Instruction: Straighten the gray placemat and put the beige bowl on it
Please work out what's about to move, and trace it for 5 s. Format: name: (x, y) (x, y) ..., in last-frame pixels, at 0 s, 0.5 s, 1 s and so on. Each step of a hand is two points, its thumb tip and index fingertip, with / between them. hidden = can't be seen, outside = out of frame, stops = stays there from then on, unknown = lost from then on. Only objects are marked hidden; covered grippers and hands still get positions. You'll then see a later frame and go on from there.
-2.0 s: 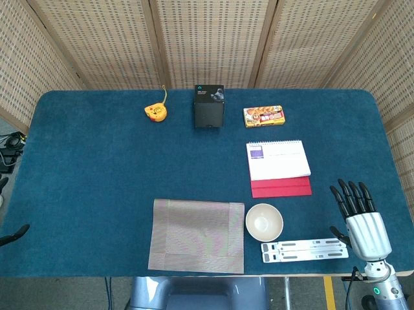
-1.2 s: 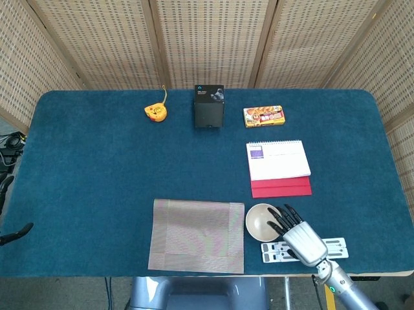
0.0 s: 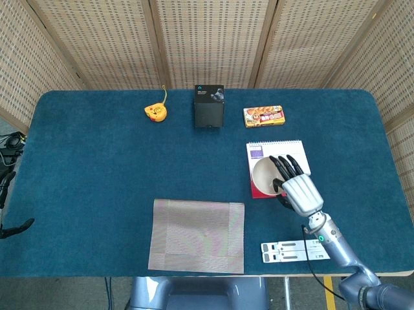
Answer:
beige bowl: (270, 176) (283, 147) (285, 149) stops
left robot hand: (33, 220)/(15, 172) (34, 216)/(16, 169) (39, 215)/(22, 169) (76, 225)/(80, 191) (122, 247)/(140, 229) (137, 264)/(157, 252) (142, 269)/(163, 260) (148, 267)/(168, 257) (151, 267)/(171, 258) (157, 265)/(175, 258) (164, 263)/(175, 257)
right robot hand: (278, 196)/(275, 184) (287, 165)/(286, 154) (298, 176)/(293, 144) (319, 198)/(316, 156) (334, 218)/(336, 174) (339, 217)/(341, 174) (340, 216)/(344, 172) stops

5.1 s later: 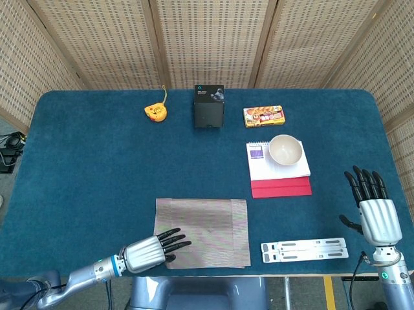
gray woven placemat: (202, 234) (201, 232) (200, 223) (195, 205) (195, 203) (195, 203) (195, 203) (195, 203) (193, 201) (190, 199) (189, 197)
left robot hand: (165, 263)/(175, 257) (171, 247)/(179, 240) (166, 179)/(170, 167) (151, 154)/(152, 136) (129, 150)/(121, 104) (91, 176)/(82, 127) (75, 187)/(66, 139) (76, 188)/(67, 139) (77, 188)/(68, 139) stops
right robot hand: (340, 216)/(345, 172) (340, 216)/(345, 172) (339, 216)/(343, 173) (339, 216)/(343, 173) (323, 226)/(316, 184) (280, 244)/(258, 211) (243, 252)/(221, 237) (235, 251)/(213, 236) (228, 246)/(207, 231) (226, 242)/(209, 228) (228, 241)/(218, 230)

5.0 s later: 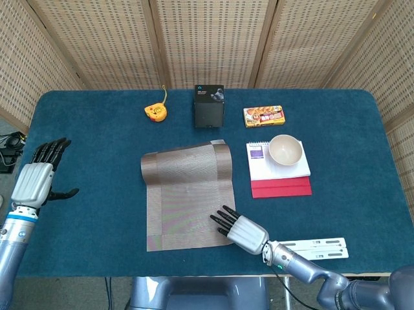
gray woven placemat: (189, 197) (189, 198) (192, 201) (207, 208) (231, 207) (239, 203) stops
left robot hand: (78, 190)/(71, 140) (80, 190)/(73, 142) (81, 192)/(74, 143) (83, 193)/(77, 145) (85, 195)/(80, 147) (87, 195)/(83, 147) (95, 196)/(96, 151) (130, 198)/(148, 162) (158, 201)/(180, 178) (166, 201)/(189, 180) (169, 199)/(190, 179)
right robot hand: (228, 241)/(218, 229) (227, 242)/(222, 233) (233, 246)/(227, 239) (260, 243)/(254, 235) (289, 215)/(280, 207) (299, 195)/(283, 180) (315, 193)/(300, 165) (333, 208)/(332, 166) (334, 210)/(335, 168) stops

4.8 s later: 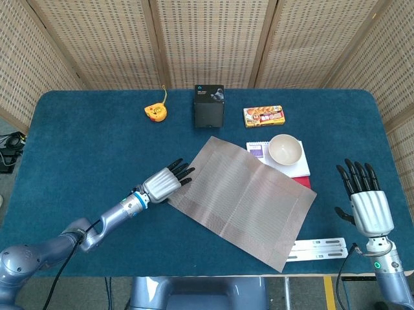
gray woven placemat: (242, 203) (241, 203) (243, 203) (245, 203) (245, 203) (245, 203) (245, 203) (242, 205) (228, 211) (220, 217) (210, 222)
left robot hand: (169, 200)/(191, 180) (168, 197)/(188, 178) (172, 198)/(192, 180) (175, 198)/(193, 182) (177, 196)/(189, 186) (179, 196)/(187, 188) (179, 196)/(186, 190) (172, 202)/(178, 196) (158, 227)/(166, 222) (155, 242)/(161, 237) (147, 250)/(153, 245)
right robot hand: (335, 208)/(337, 166) (334, 208)/(336, 166) (334, 208)/(336, 167) (334, 209)/(336, 167) (334, 209)/(336, 167) (334, 209)/(335, 167) (333, 211)/(334, 169) (332, 211)/(333, 170) (329, 214)/(330, 172) stops

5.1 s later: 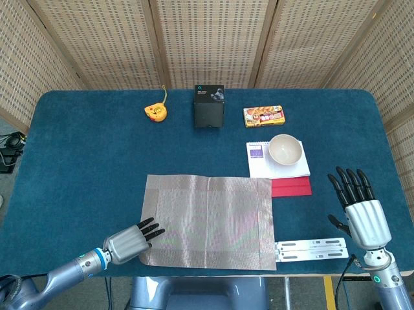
beige bowl: (285, 150) (285, 150) (285, 150) (285, 150) (285, 150) (285, 150) (285, 149) (281, 150) (261, 166) (212, 227) (190, 234)
gray woven placemat: (208, 223) (192, 229) (192, 232) stops
left robot hand: (144, 251)/(151, 245) (127, 254)/(133, 248) (133, 269)/(141, 263) (124, 245)/(142, 222) (96, 202)/(100, 156) (80, 195)/(74, 147) (78, 193)/(72, 145) (81, 193)/(75, 145) stops
right robot hand: (329, 216)/(328, 175) (328, 217)/(327, 177) (327, 217)/(327, 177) (328, 216)/(327, 176) (328, 209)/(326, 167) (311, 191)/(303, 152) (298, 177)/(291, 151) (285, 167)/(282, 154) (267, 183)/(263, 171) (221, 235)/(215, 227) (198, 242)/(192, 234)

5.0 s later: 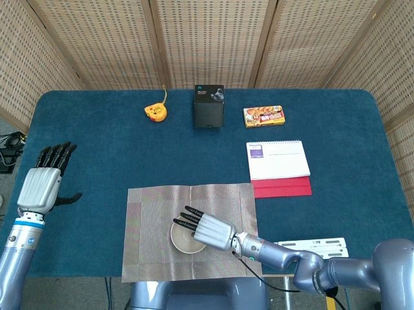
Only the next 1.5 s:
beige bowl: (190, 234) (191, 224) stops
left robot hand: (82, 194)/(76, 145) (81, 194)/(76, 145) (80, 197)/(74, 149) (78, 200)/(72, 152)
right robot hand: (198, 242)/(192, 234) (194, 234)/(180, 223) (227, 218)/(205, 196) (272, 197)/(250, 166)

